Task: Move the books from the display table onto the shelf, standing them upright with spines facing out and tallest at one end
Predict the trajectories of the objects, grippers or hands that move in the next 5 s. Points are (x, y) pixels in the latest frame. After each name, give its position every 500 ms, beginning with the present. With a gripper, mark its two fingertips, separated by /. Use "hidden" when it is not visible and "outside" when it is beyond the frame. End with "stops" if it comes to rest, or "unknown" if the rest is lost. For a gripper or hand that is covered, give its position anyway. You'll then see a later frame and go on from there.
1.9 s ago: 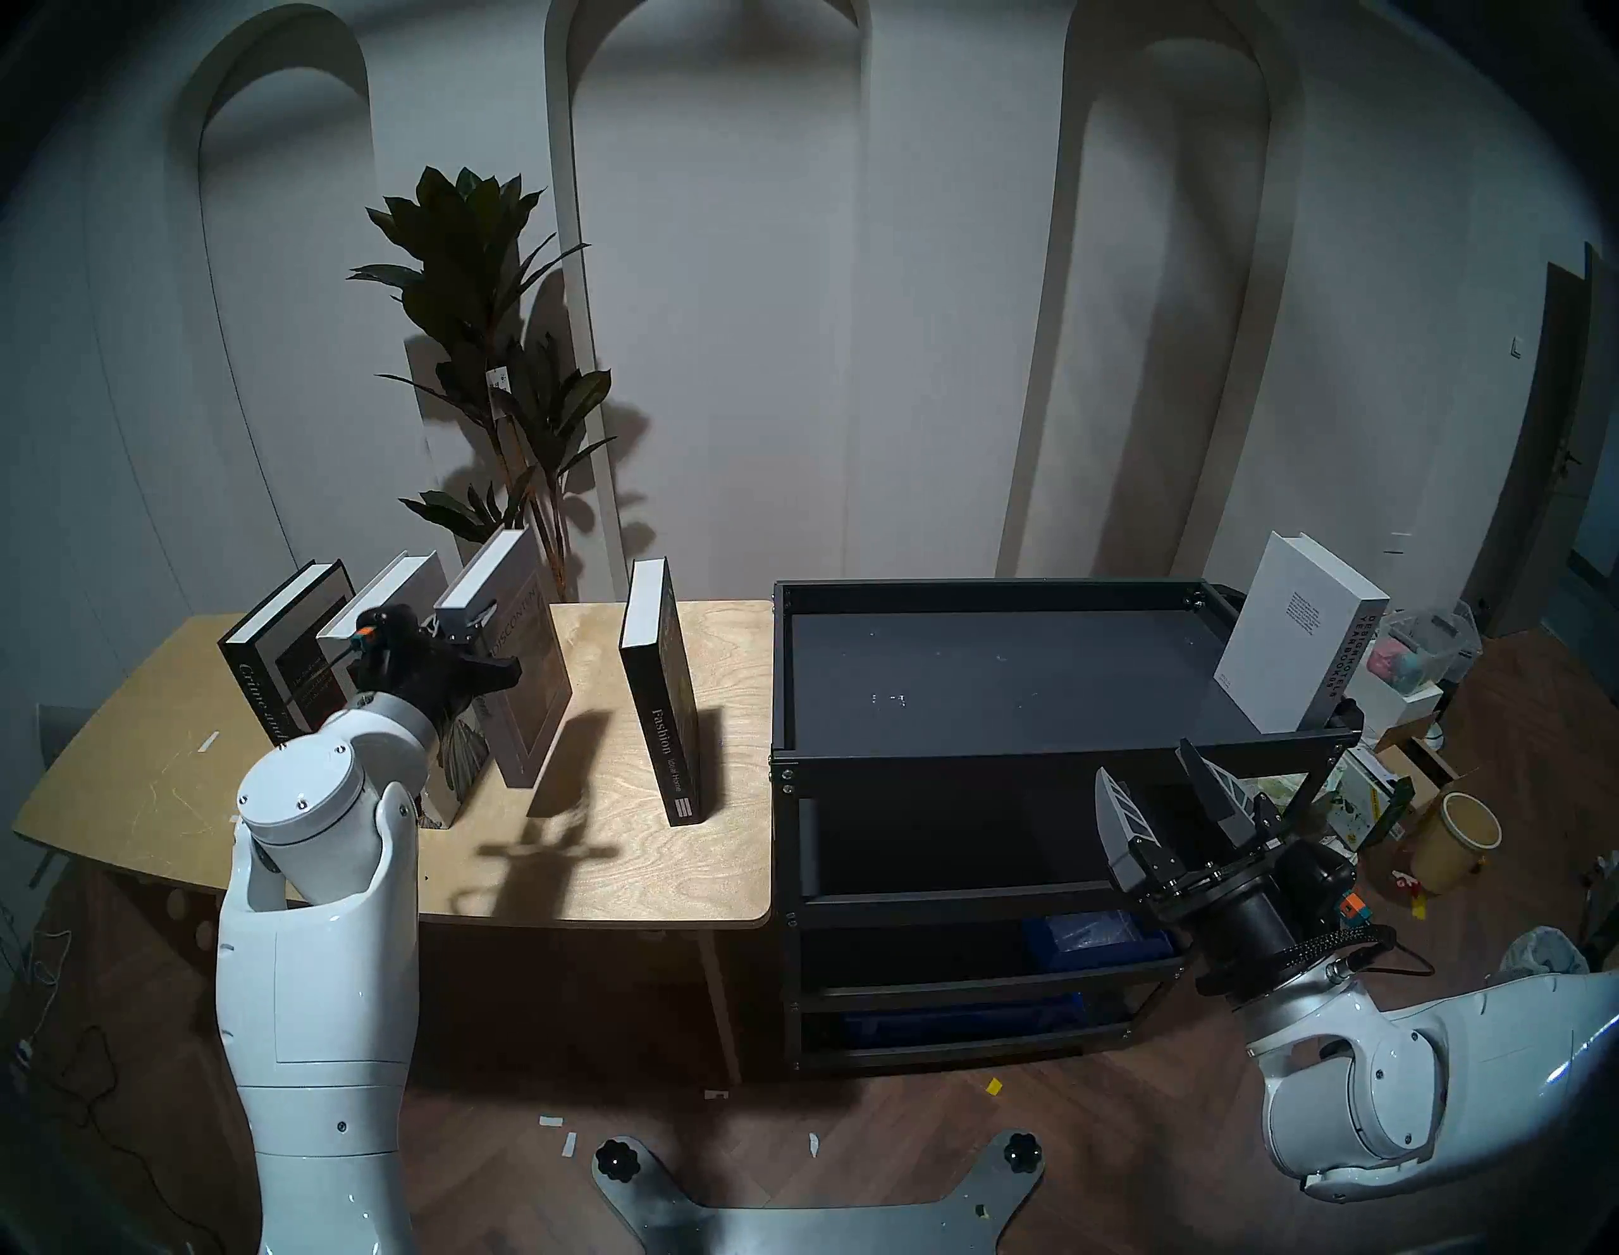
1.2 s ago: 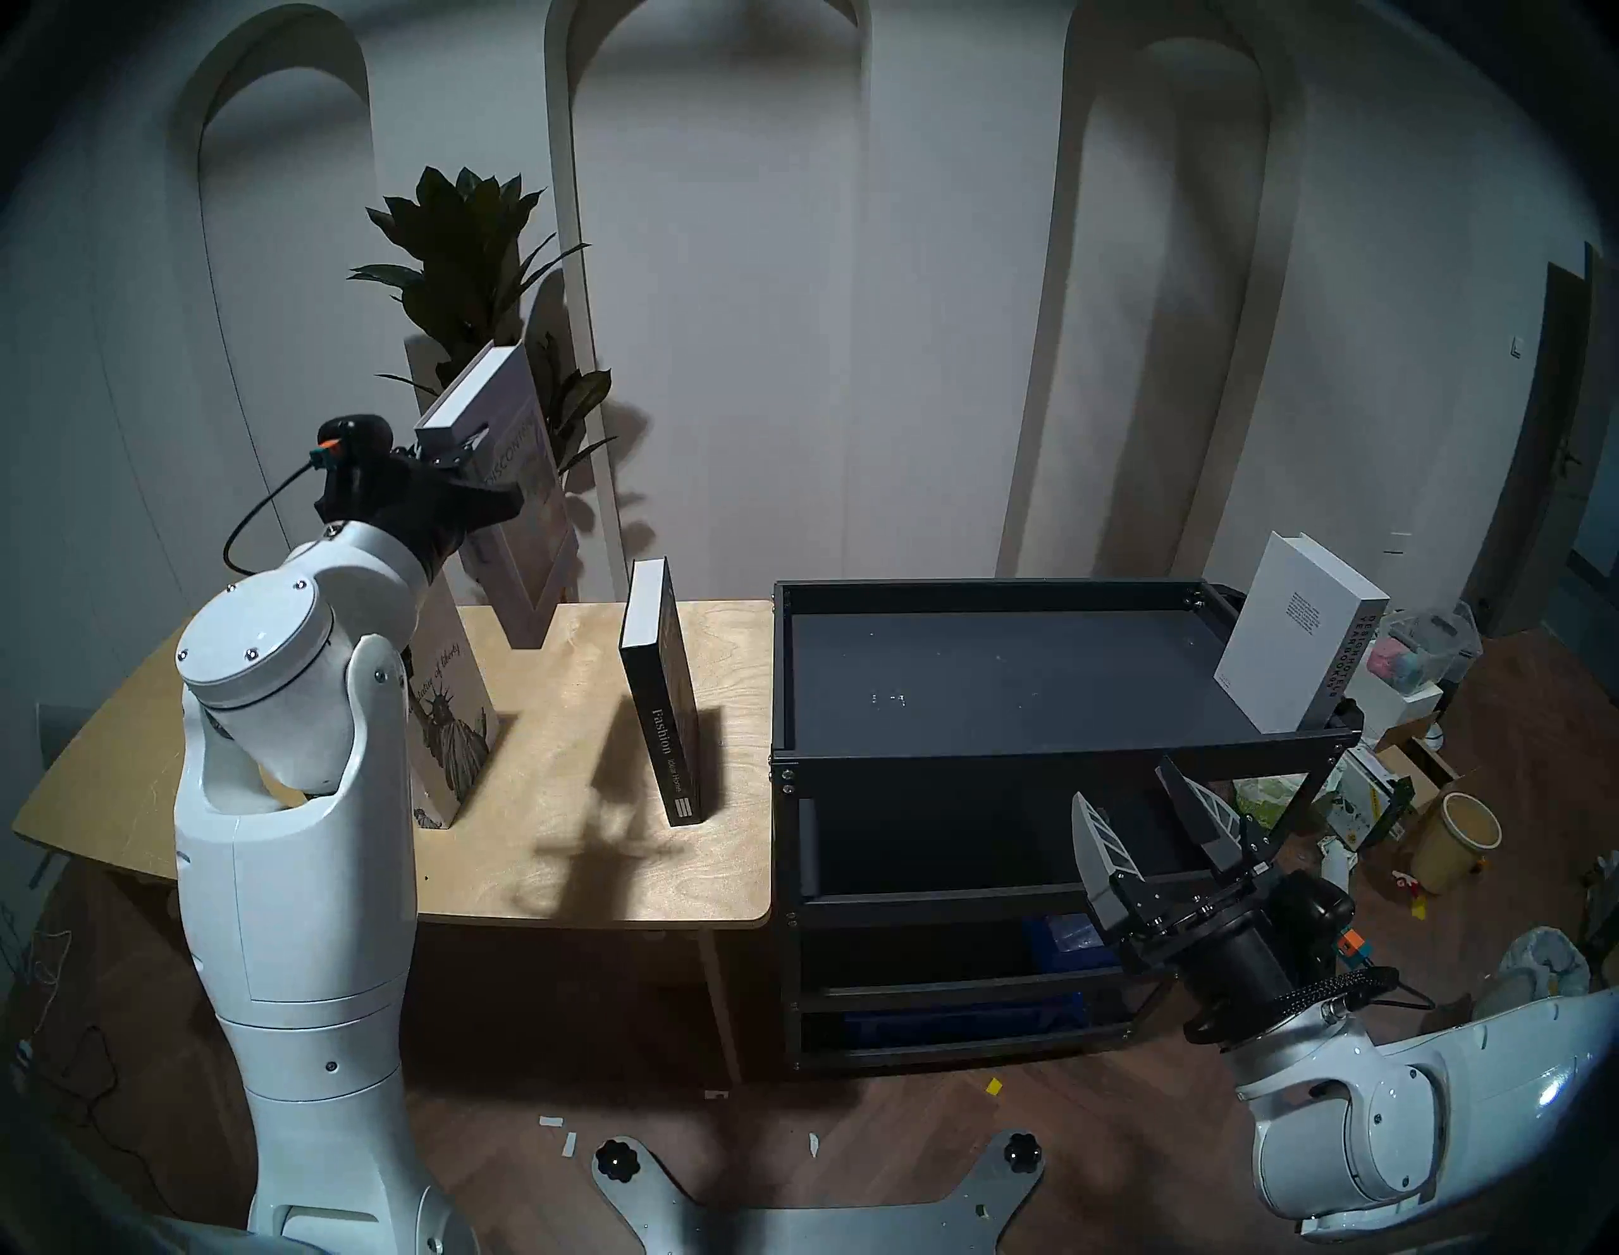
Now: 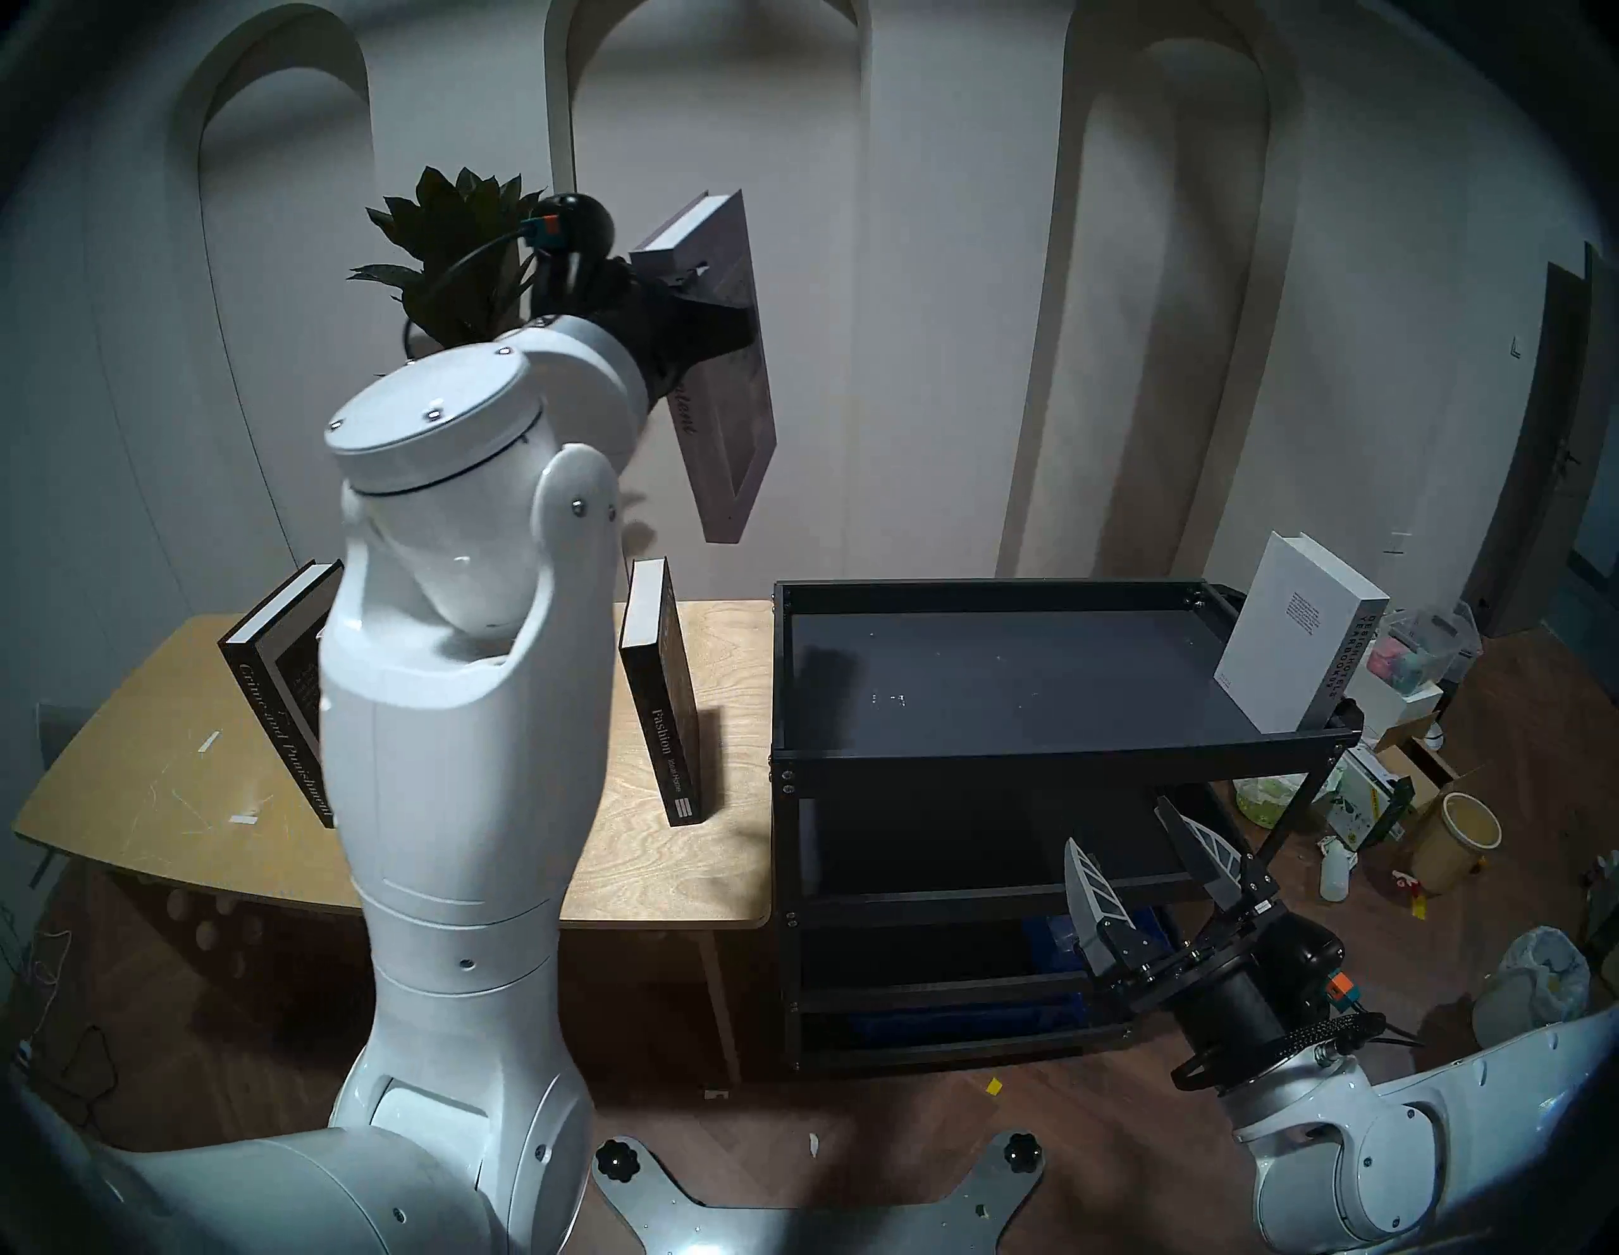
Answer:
lavender-grey book: (711, 364) hidden hidden hidden hidden hidden hidden (759, 493) hidden (729, 491) hidden
robot's left gripper: (654, 270)/(683, 267) (696, 344)/(721, 342) (717, 344)/(742, 342) (718, 330)/(744, 326) (737, 364)/(762, 359) (740, 373)/(765, 368) (711, 378)/(737, 373) (728, 414)/(755, 410) (740, 444)/(767, 441) (733, 450)/(842, 437) (741, 217)/(887, 163)
robot's right gripper: (1146, 810)/(1066, 840) (1134, 815)/(1051, 849) (1109, 694)/(1015, 723) (1079, 590)/(978, 615) (1005, 554)/(902, 585) (914, 566)/(817, 605) (845, 571)/(756, 613) (799, 552)/(716, 593) (770, 550)/(692, 589) (741, 553)/(710, 566) (759, 537)/(732, 547)

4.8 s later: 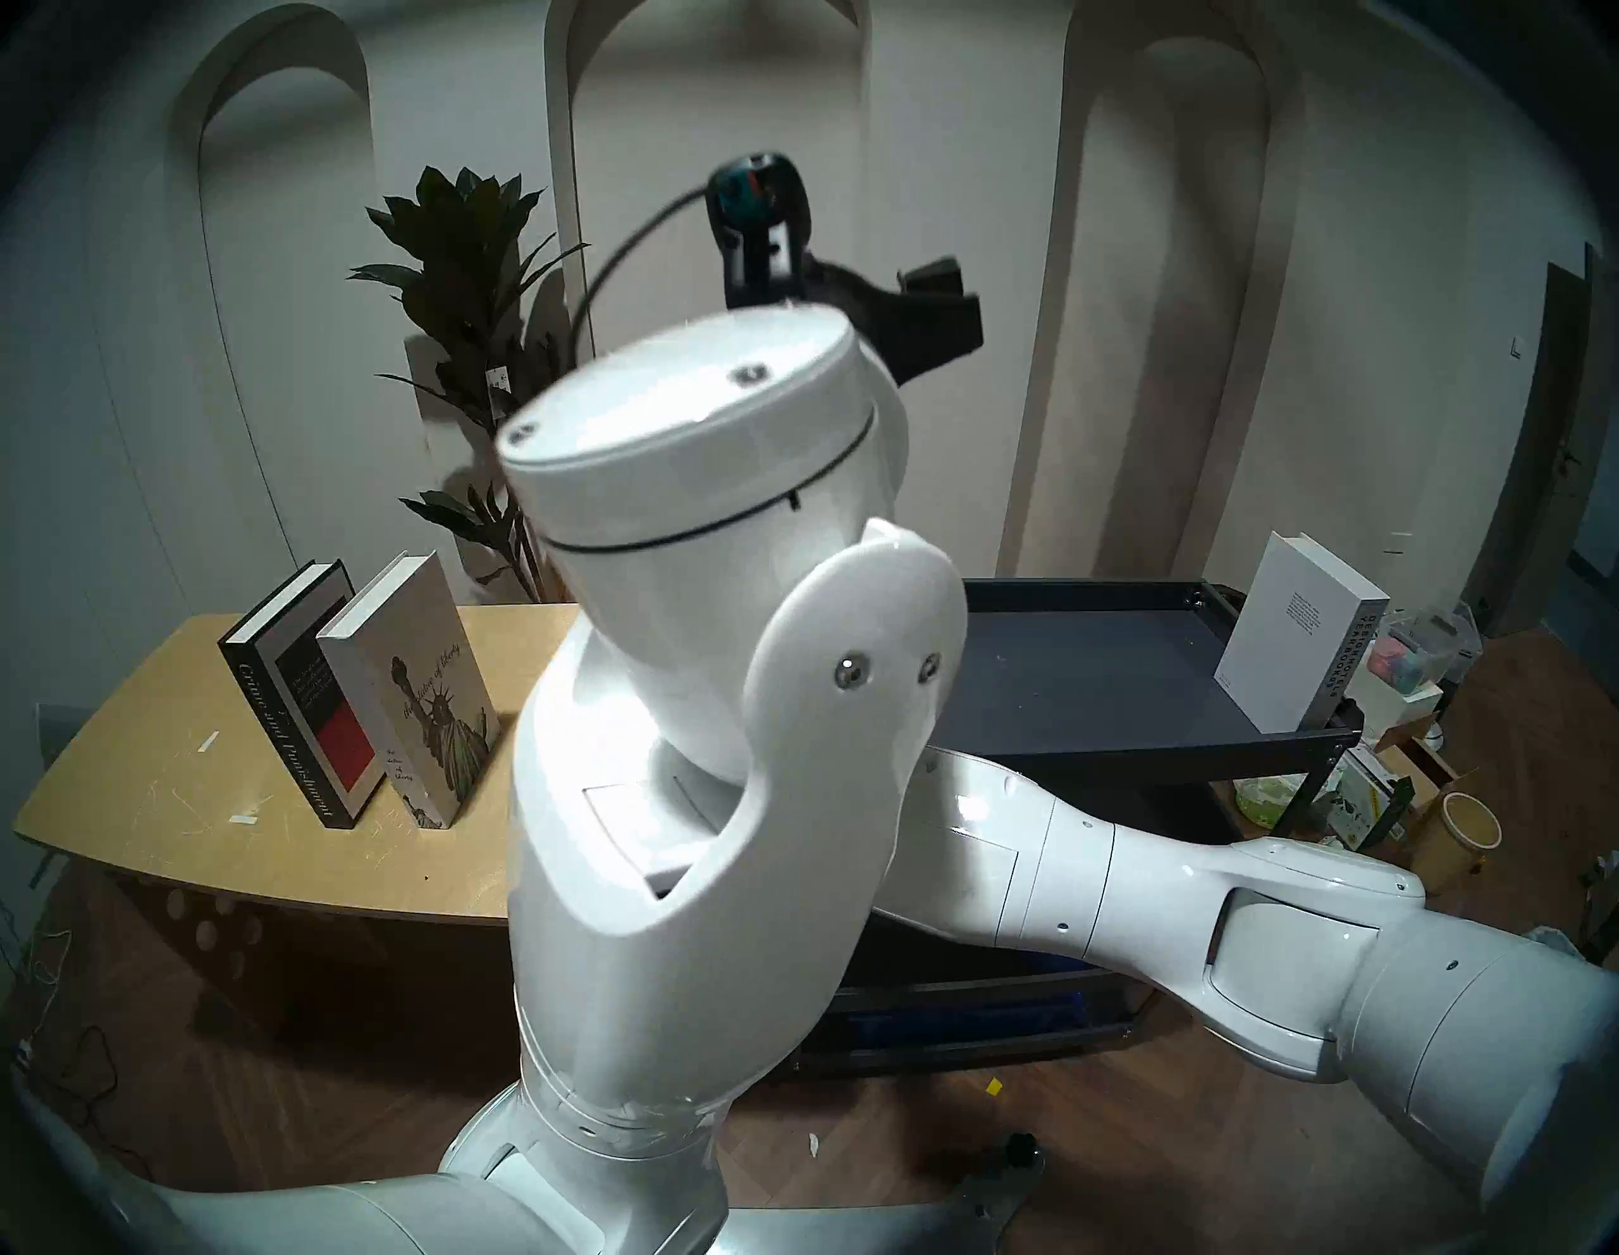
lavender-grey book: hidden hidden (967, 420) (1047, 458) (1131, 481) (1169, 491) (1207, 529) (1222, 535) (1232, 534) (1233, 546) (1231, 560)
robot's left gripper: (754, 330)/(883, 299) (646, 113)/(794, 34) (400, 166)/(529, 88) (234, 348)/(344, 278) (170, 488)/(271, 431) (146, 582)/(242, 536) (141, 625)/(239, 589) (172, 639)/(277, 615) (199, 638)/(309, 624) (246, 637)/(360, 635) (261, 636)/(376, 646)
robot's right gripper: (747, 532)/(716, 544) (834, 521)/(807, 530) (981, 475)/(951, 479) (1052, 520)/(1023, 523) (1122, 543)/(1093, 544) (1153, 551)/(1123, 549) (1187, 586)/(1159, 583) (1196, 560)/(1167, 560) (1215, 572)/(1187, 576) (1257, 599)/(1232, 604) (1238, 601)/(1215, 606)

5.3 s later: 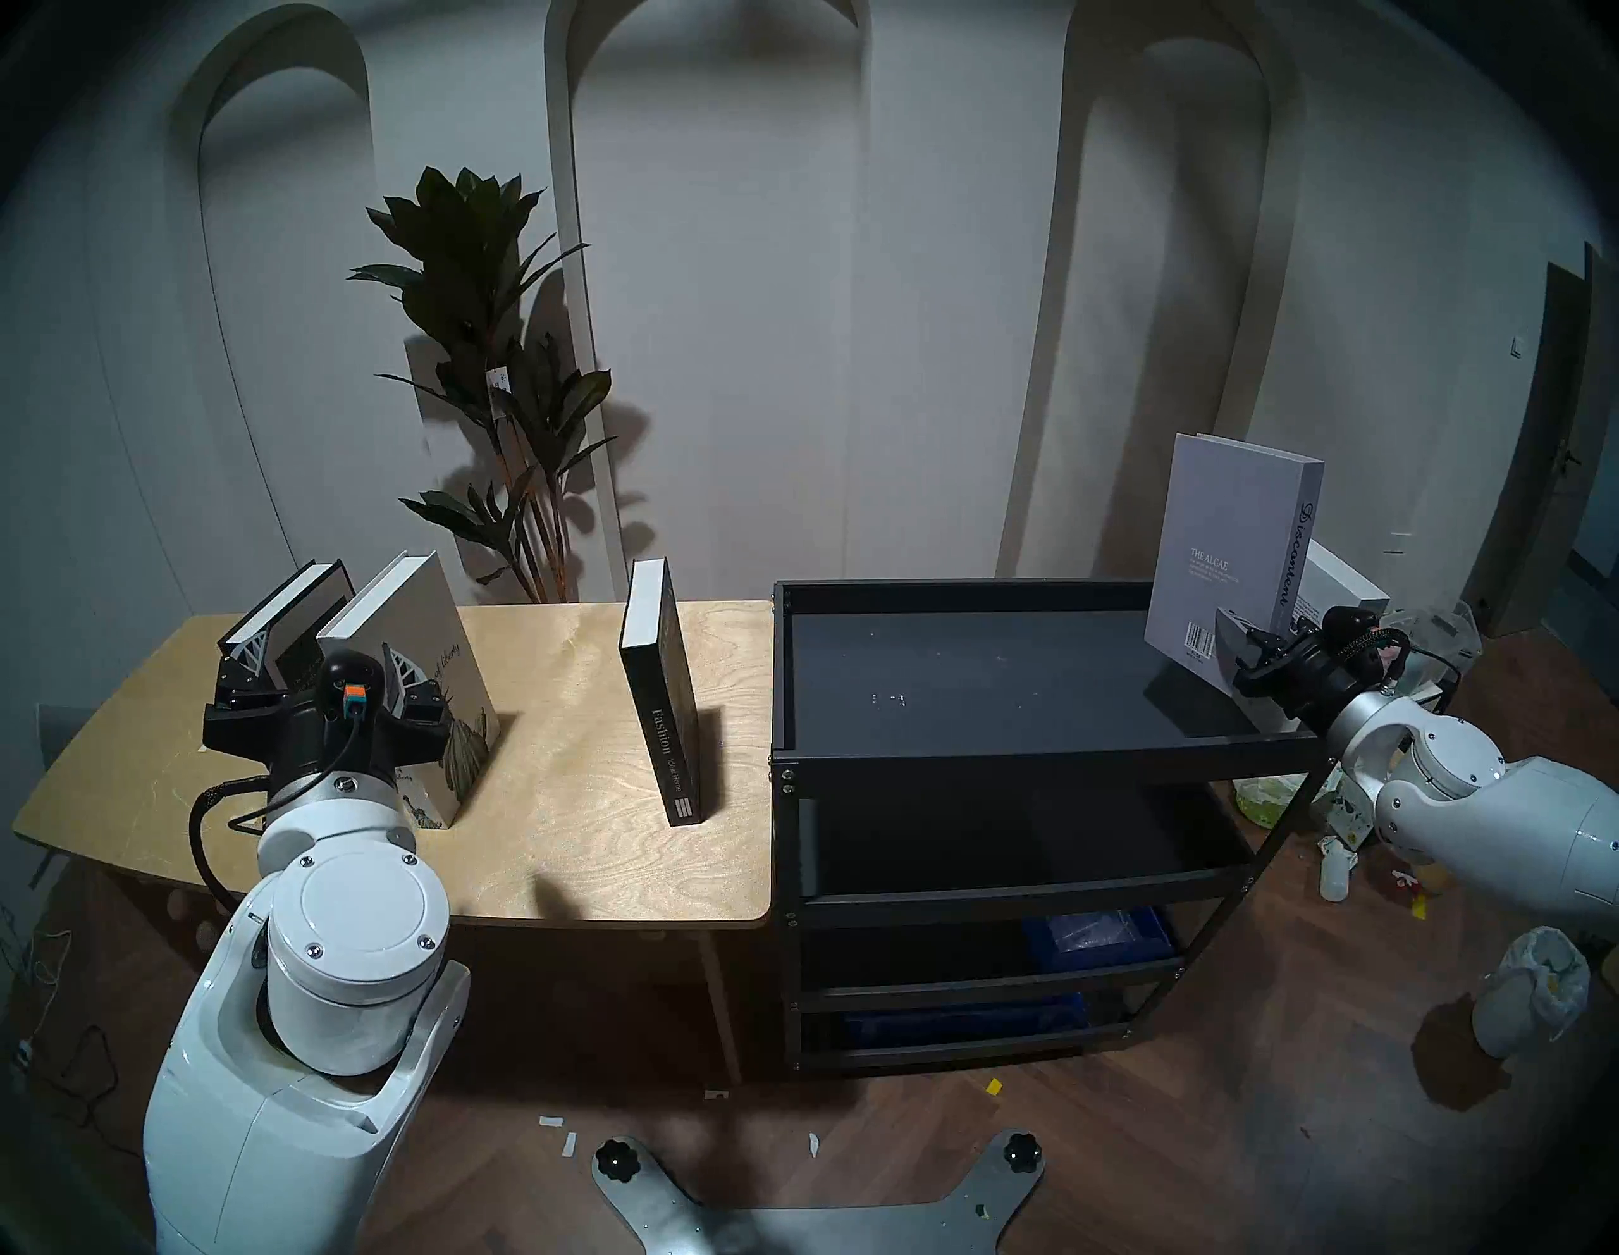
lavender-grey book: (1229, 569) (1234, 564) (1226, 585) (1218, 606) (1229, 610) (1238, 626) stops
robot's left gripper: (261, 638)/(374, 653) (262, 641)/(372, 657) (257, 639)/(367, 655) (261, 639)/(370, 655) (263, 642)/(370, 658) (284, 635)/(391, 653) (276, 611)/(386, 631) (310, 600)/(420, 625) (343, 588)/(452, 617) (317, 600)/(426, 627) (288, 647)/(397, 668)
robot's right gripper: (1228, 601)/(1207, 606) (1227, 599)/(1207, 603) (1213, 606)/(1192, 611) (1211, 638)/(1191, 643) (1219, 645)/(1198, 649) (1231, 654)/(1210, 658) (1241, 658)/(1187, 668) (1265, 589)/(1208, 597) (1352, 459)/(1293, 463) (1287, 435)/(1230, 453) (1139, 537)/(1093, 564)

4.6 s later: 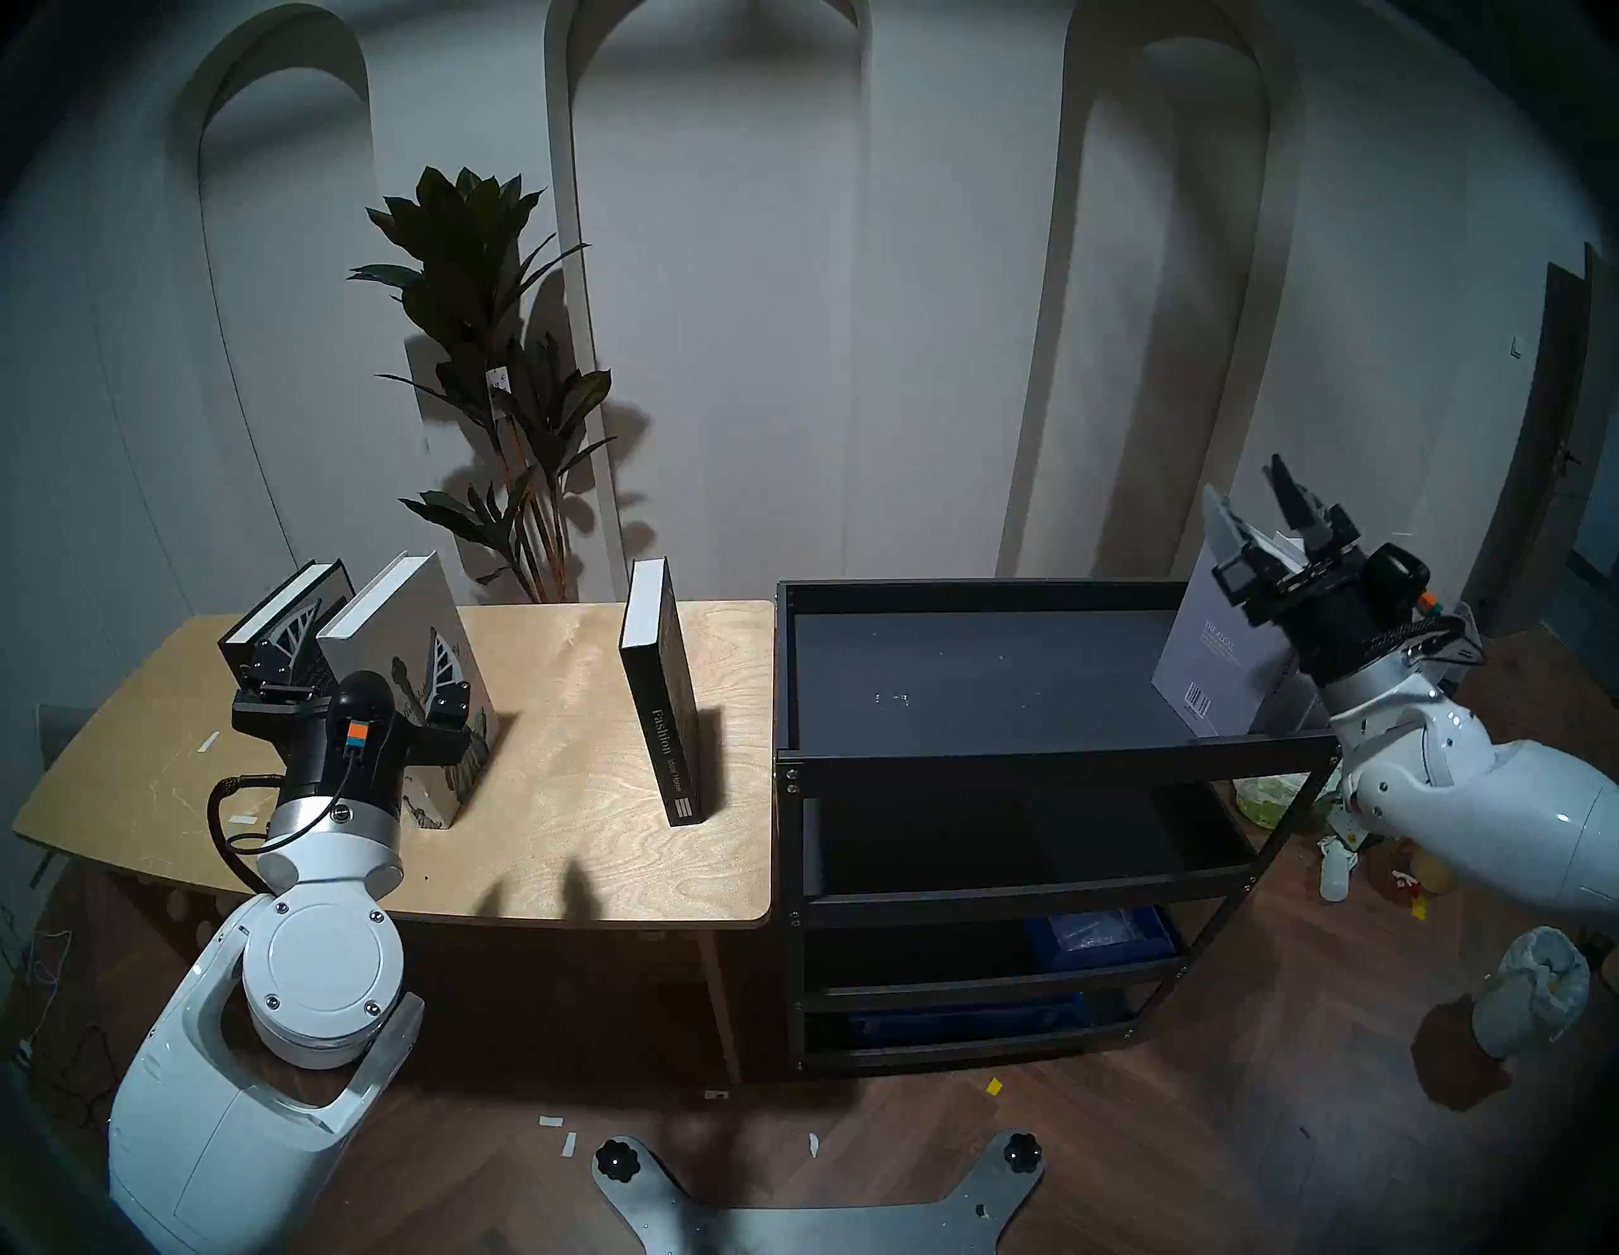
robot's left gripper: (314, 611)/(423, 637) (280, 654)/(389, 674) (218, 684)/(327, 697) (162, 716)/(265, 724) (148, 740)/(248, 745) (140, 760)/(236, 765) (122, 776)/(209, 781) (112, 779)/(194, 788) (116, 799)/(196, 810) (114, 792)/(194, 806) (105, 800)/(169, 816)
robot's right gripper: (1253, 465)/(1198, 485) (1114, 550)/(1069, 577) (986, 606)/(950, 625) (956, 613)/(915, 612) (937, 610)/(883, 614) (853, 638)/(790, 646) (775, 665)/(703, 675) (766, 659)/(691, 644) (767, 668)/(675, 670) (741, 635)/(644, 661) (694, 647)/(605, 682)

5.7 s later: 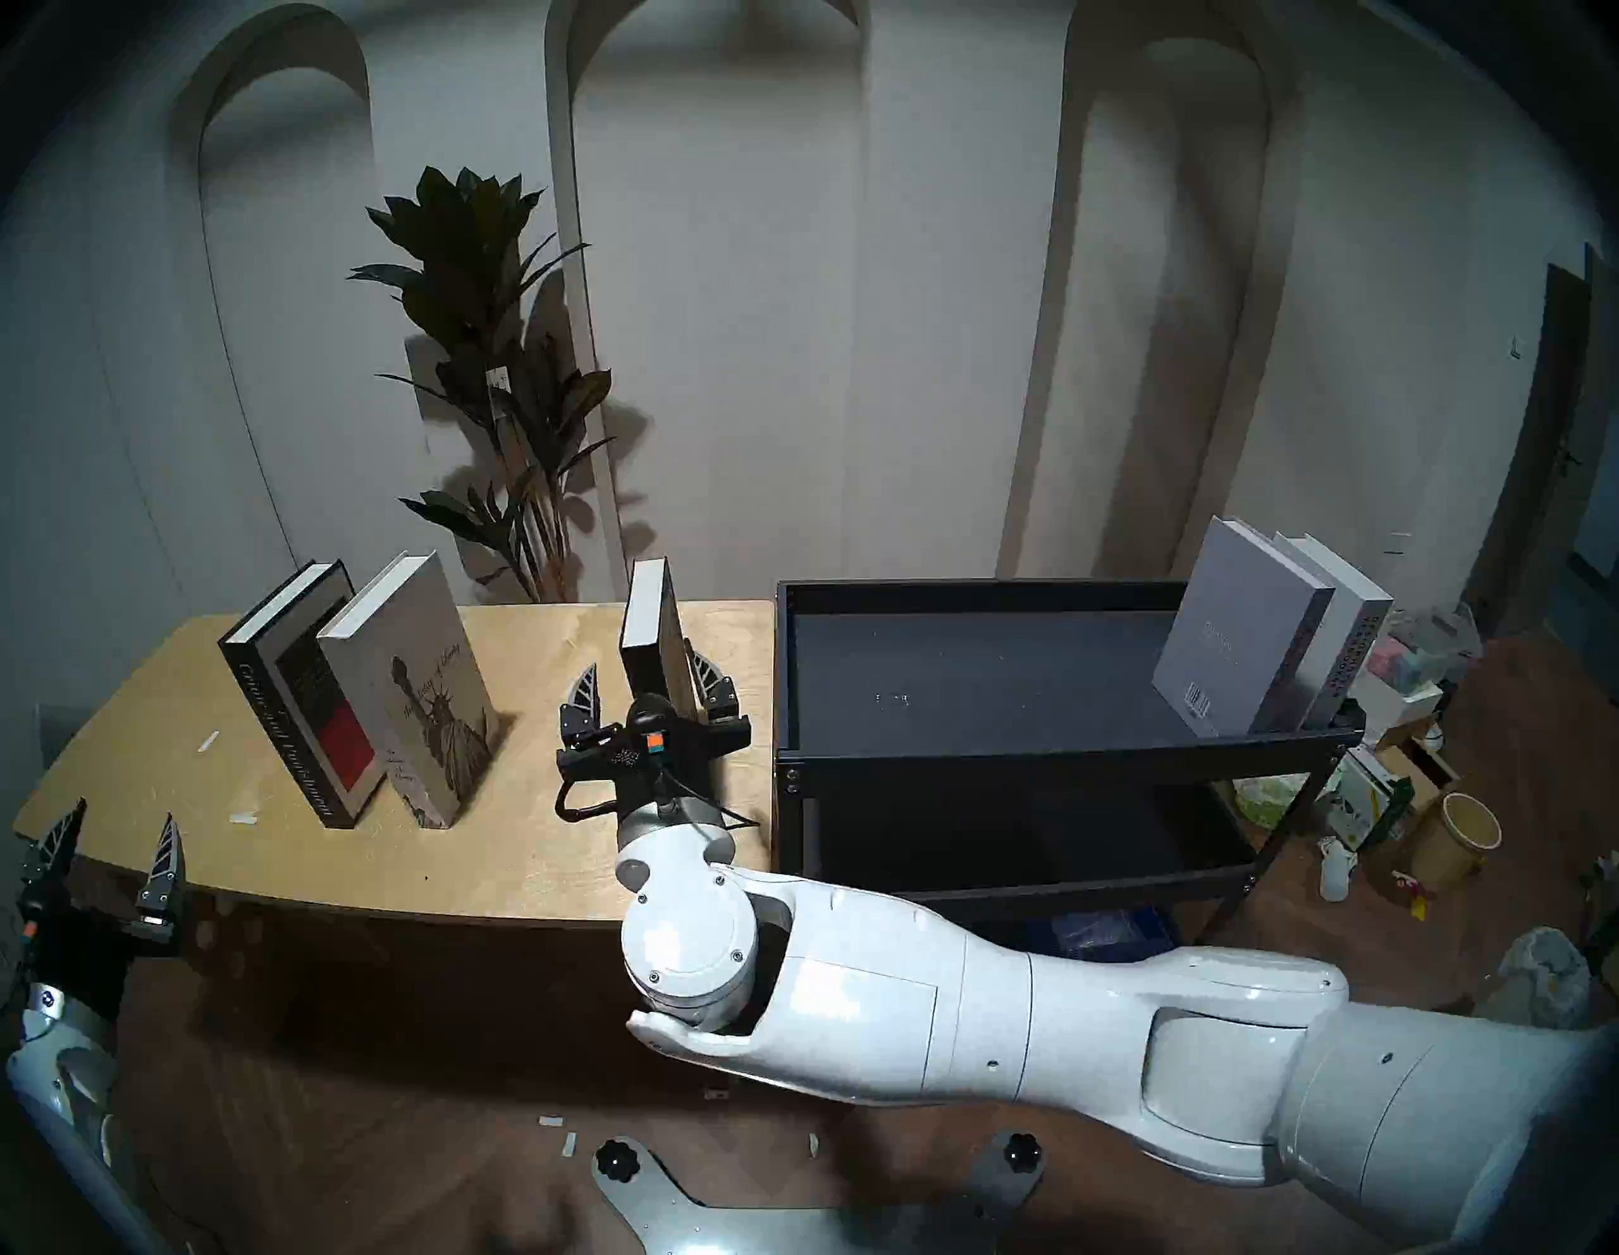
black book with white lettering: (660, 688) (660, 688) (669, 679) (665, 642) (672, 558) (767, 487) (901, 463) (974, 486) (999, 496) (1030, 547) (1072, 563)
robot's left gripper: (105, 807)/(160, 827) (106, 800)/(164, 821) (108, 788)/(167, 806) (110, 760)/(171, 777) (117, 768)/(182, 785) (139, 772)/(209, 790) (170, 772)/(244, 790) (193, 767)/(268, 786) (201, 761)/(277, 781) (215, 764)/(292, 782) (237, 760)/(315, 780)
robot's right gripper: (674, 657)/(585, 672) (682, 667)/(599, 664) (673, 624)/(591, 619) (660, 600)/(636, 597) (650, 500)/(622, 495) (759, 410)/(732, 404) (905, 398)/(880, 391) (975, 417)/(950, 412) (997, 423)/(972, 420) (1029, 470)/(1005, 468) (1117, 459)/(1093, 456)

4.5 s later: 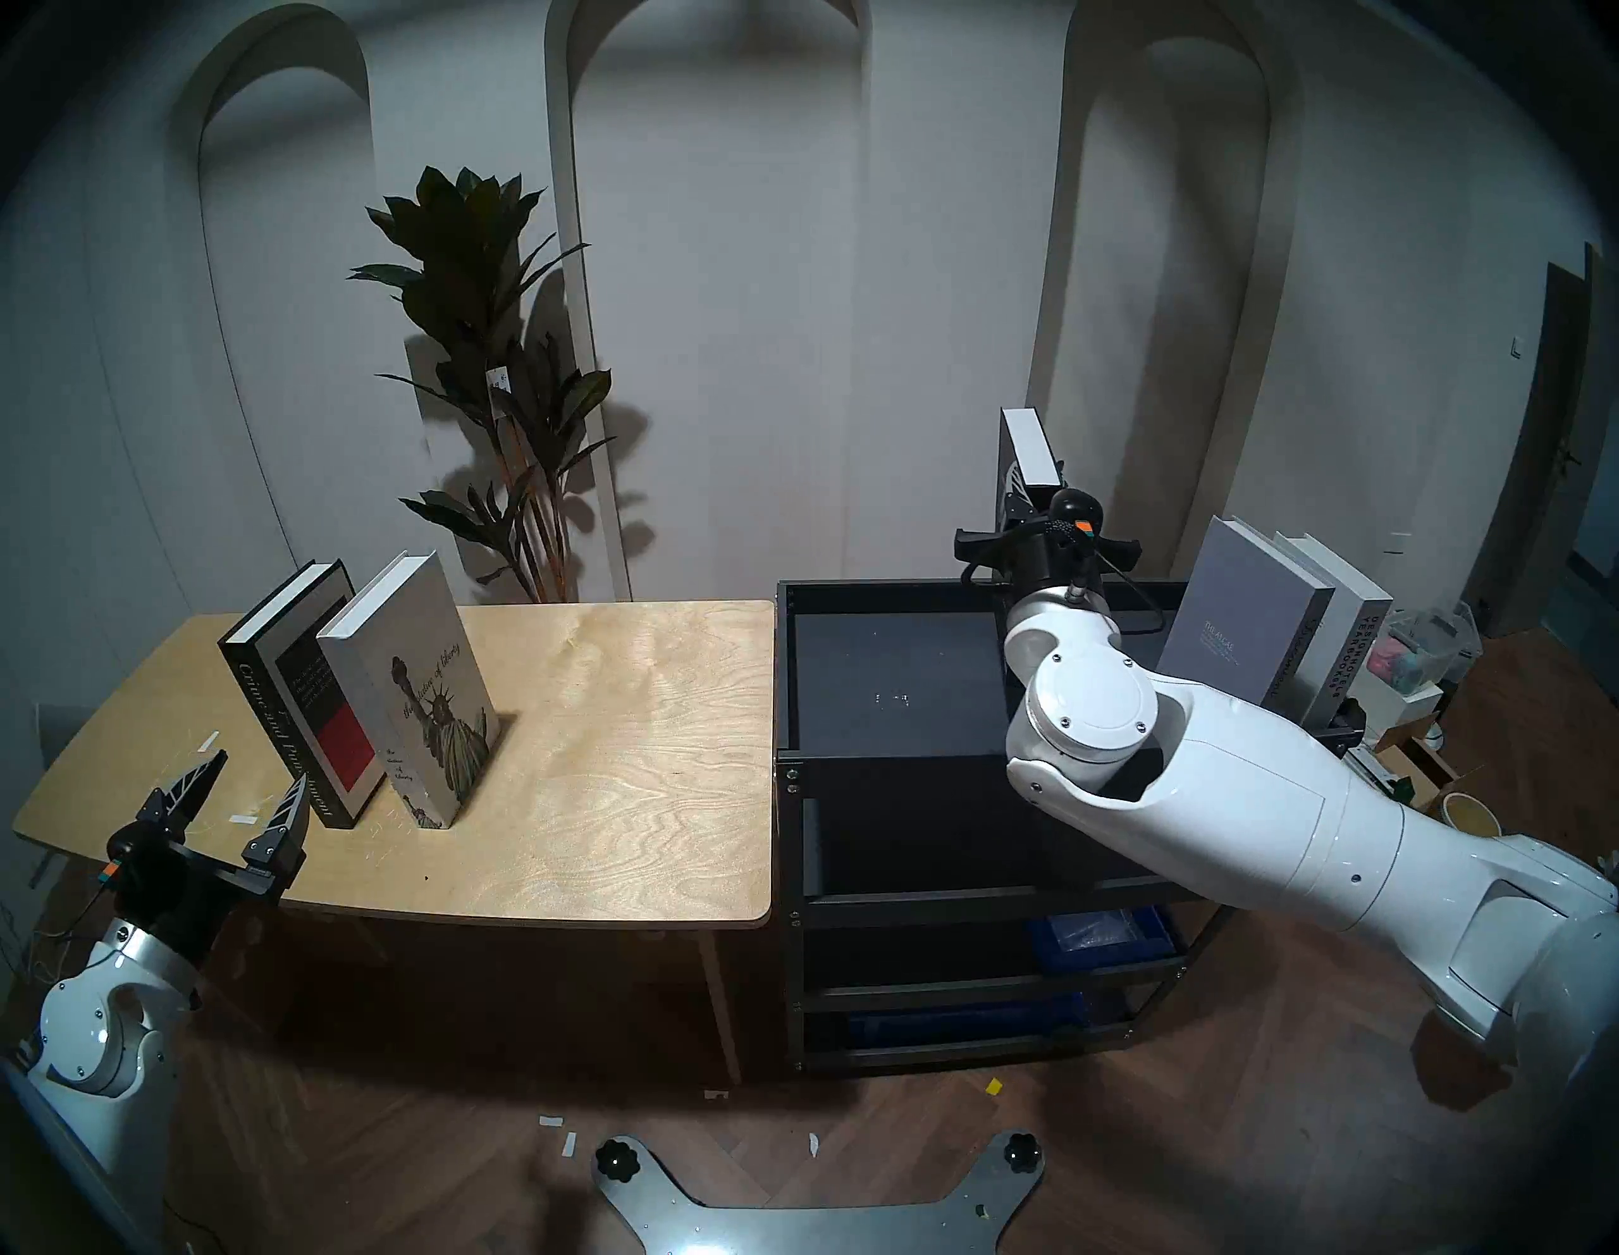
black book with white lettering: (1030, 547) (1072, 563) (1114, 580) (1156, 597) (1167, 595) (1171, 584) (1170, 565) (1169, 547) (1146, 580) (1140, 606) (1149, 614)
robot's left gripper: (215, 764)/(292, 782) (237, 760)/(315, 780) (255, 746)/(334, 766) (291, 740)/(372, 762) (317, 745)/(399, 766) (335, 747)/(421, 765) (317, 755)/(409, 769) (301, 759)/(395, 771) (301, 751)/(394, 767) (303, 749)/(395, 767) (315, 743)/(406, 762)
robot's right gripper: (1029, 470)/(1005, 468) (1117, 459)/(1093, 456) (1166, 481)/(1143, 478) (1181, 506)/(1158, 504) (1198, 506)/(1177, 504) (1192, 455)/(1173, 453) (1170, 483)/(1153, 484) (1211, 474)/(1192, 474) (1191, 503)/(1172, 503) (1164, 527)/(1144, 527) (1179, 543)/(1159, 542)

